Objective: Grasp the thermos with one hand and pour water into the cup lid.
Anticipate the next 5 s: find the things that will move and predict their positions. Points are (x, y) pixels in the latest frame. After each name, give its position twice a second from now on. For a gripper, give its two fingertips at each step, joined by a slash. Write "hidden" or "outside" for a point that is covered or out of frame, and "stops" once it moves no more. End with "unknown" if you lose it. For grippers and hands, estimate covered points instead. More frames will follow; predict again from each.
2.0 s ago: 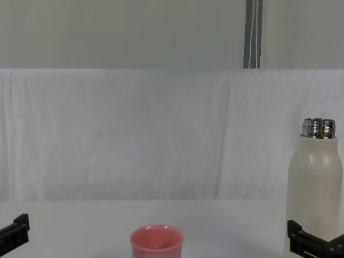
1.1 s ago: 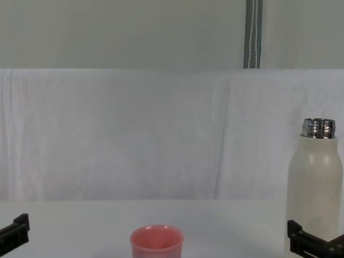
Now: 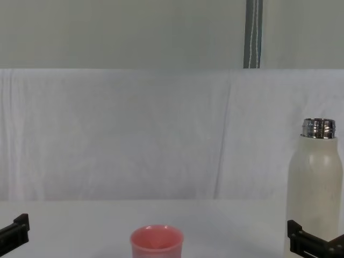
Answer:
robot's right gripper: (289, 220)/outside (298, 217)/outside (297, 213)/outside (296, 214)/outside (292, 212)/(339, 210) (287, 205)/(332, 203) (280, 199)/(324, 197) (276, 195)/(319, 192) stops

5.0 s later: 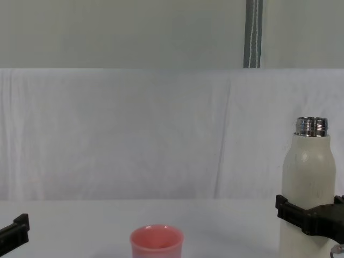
cream thermos: (308, 195) (306, 185) (296, 164) (278, 153) (256, 160) (239, 165) (231, 179) (233, 191) (234, 197) (233, 198) (236, 193)
robot's right gripper: (277, 195)/(318, 192) (276, 180)/(316, 174) (267, 163)/(303, 146) (252, 161)/(281, 132) (233, 179)/(252, 139) (221, 186)/(233, 141) (216, 200)/(226, 153) (223, 214)/(230, 166) (225, 219)/(232, 171) (225, 220)/(229, 172) (229, 213)/(231, 165)

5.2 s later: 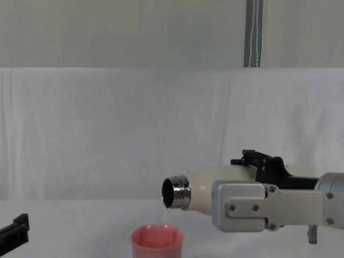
cream thermos: (239, 190) (241, 186) (241, 184) (241, 185) (243, 176) (245, 167) (263, 158) (298, 155) (315, 159) (323, 158) (332, 157)
robot's right gripper: (231, 210)/(232, 162) (234, 207)/(235, 159) (234, 206)/(235, 158) (235, 206)/(235, 158) (232, 206)/(233, 158) (221, 199)/(232, 151) (238, 165)/(267, 131) (270, 156)/(307, 138) (286, 162)/(325, 148) (297, 152)/(338, 140) (302, 153)/(343, 144)

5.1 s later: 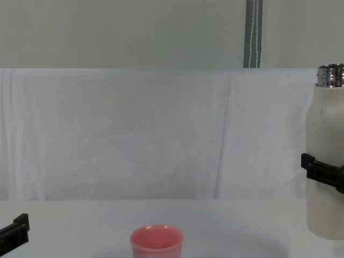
cream thermos: (333, 156) (332, 156) (332, 155) (336, 163) (340, 173) (339, 184) (336, 193) (333, 199) (333, 203) stops
robot's right gripper: (302, 153)/(343, 144) (301, 153)/(342, 143) (301, 153)/(342, 143) (304, 150)/outside (310, 165)/outside (308, 181)/outside (305, 189)/outside (302, 196)/(342, 190) (302, 202)/(342, 195) stops

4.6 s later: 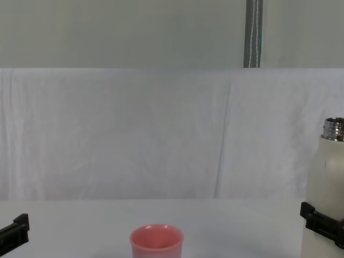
robot's right gripper: (302, 202)/(342, 195) (301, 202)/(343, 195) (303, 200)/outside (308, 200)/outside (310, 202)/outside (309, 201)/outside (312, 202)/outside (317, 203)/outside (325, 206)/outside (323, 212)/outside (309, 221)/outside

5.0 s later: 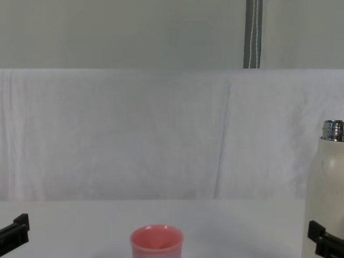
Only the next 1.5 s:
robot's right gripper: (309, 221)/outside (288, 226)/(337, 215) stops

